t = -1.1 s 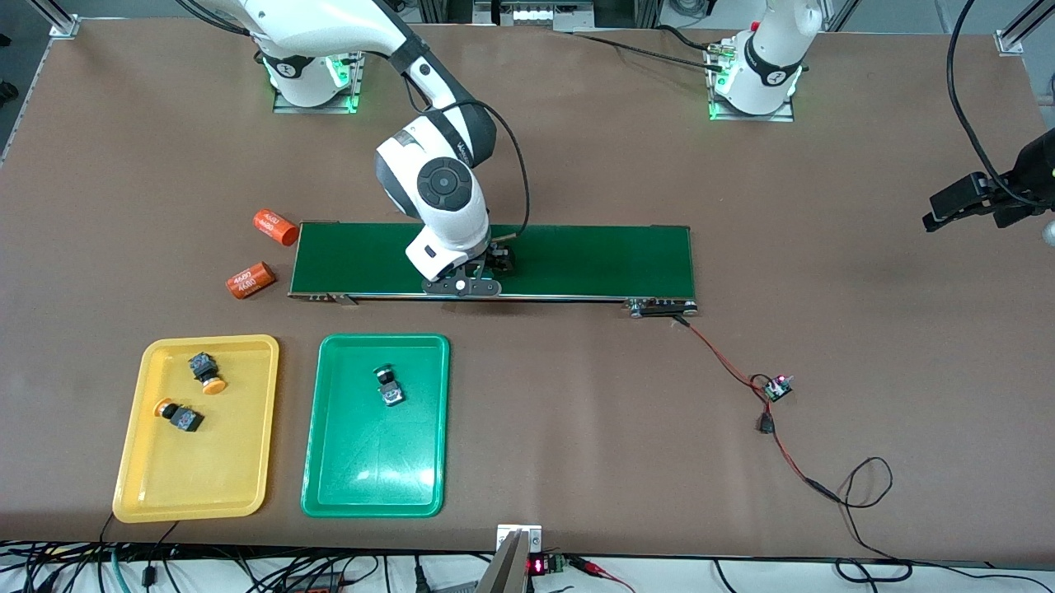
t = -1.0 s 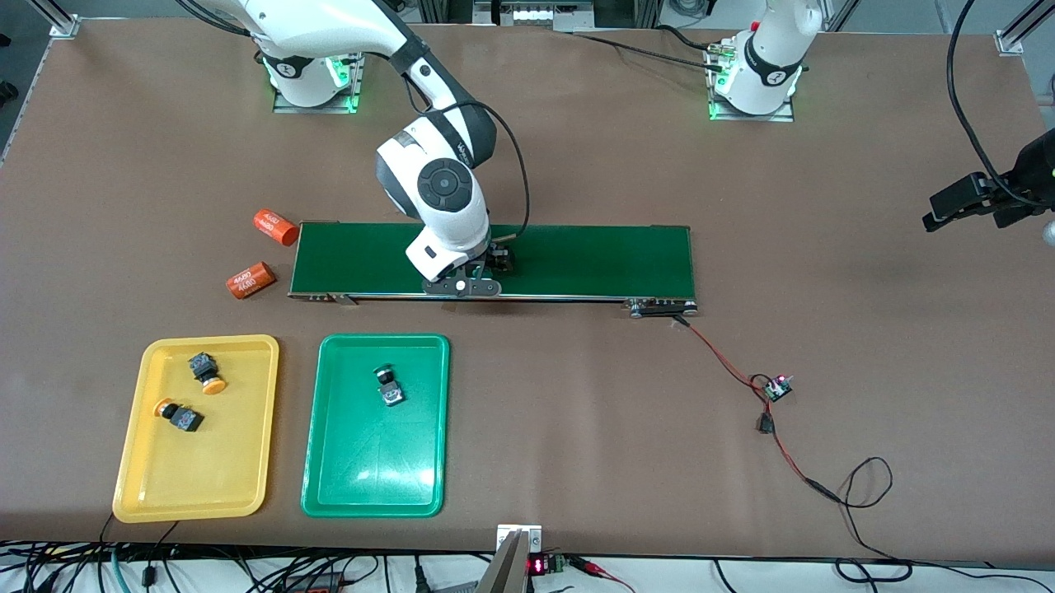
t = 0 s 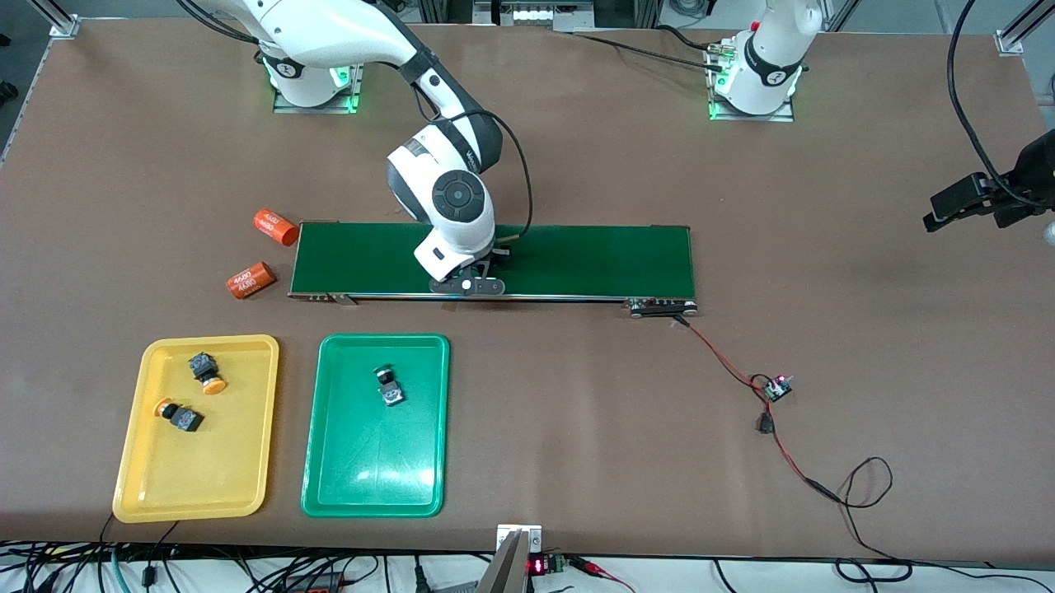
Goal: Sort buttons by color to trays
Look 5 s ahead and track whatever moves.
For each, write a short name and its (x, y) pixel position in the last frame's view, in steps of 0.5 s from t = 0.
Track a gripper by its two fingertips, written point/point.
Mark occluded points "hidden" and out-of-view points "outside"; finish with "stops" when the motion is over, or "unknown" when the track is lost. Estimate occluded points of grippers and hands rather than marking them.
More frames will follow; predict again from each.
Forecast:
green push button with black body: hidden hidden hidden hidden hidden hidden (349, 423) (361, 427) (374, 431) stops
robot's right gripper: (461, 264)/(487, 266) (457, 261)/(476, 263) (439, 262)/(460, 261) (393, 303)/(414, 295) (362, 378)/(382, 364) (342, 430)/(358, 413) (359, 441)/(374, 425) (359, 444)/(374, 429) (346, 452)/(383, 418) (352, 423)/(394, 392) (322, 354)/(372, 329)

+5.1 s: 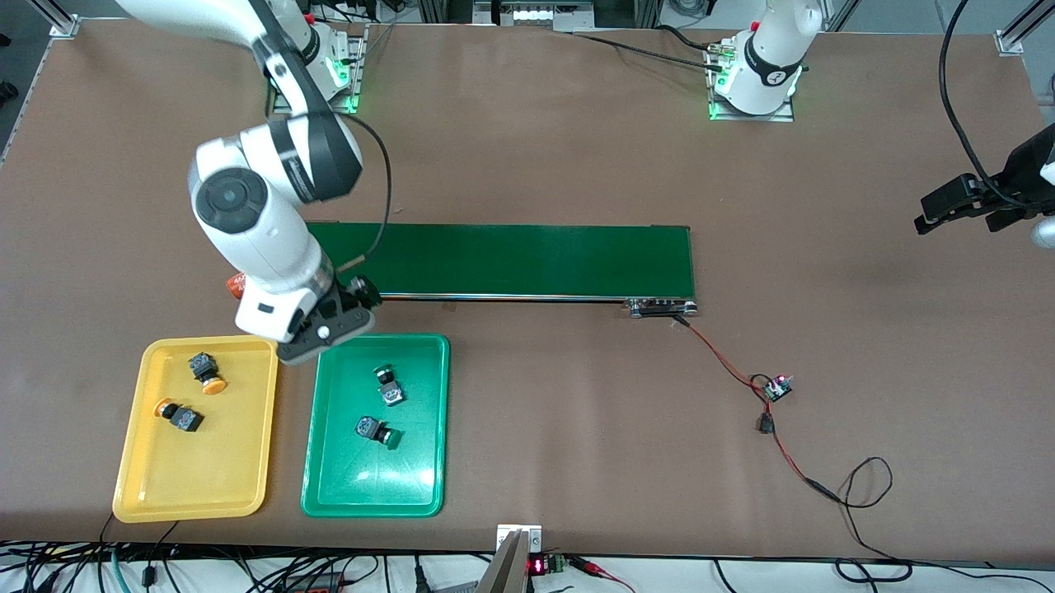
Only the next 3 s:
robot's right gripper: (313, 340)/(365, 317) (242, 249)/(304, 238) (114, 190)/(184, 191) (42, 172)/(118, 173) (44, 181)/(117, 182) (53, 187)/(126, 186) (61, 188)/(134, 185)

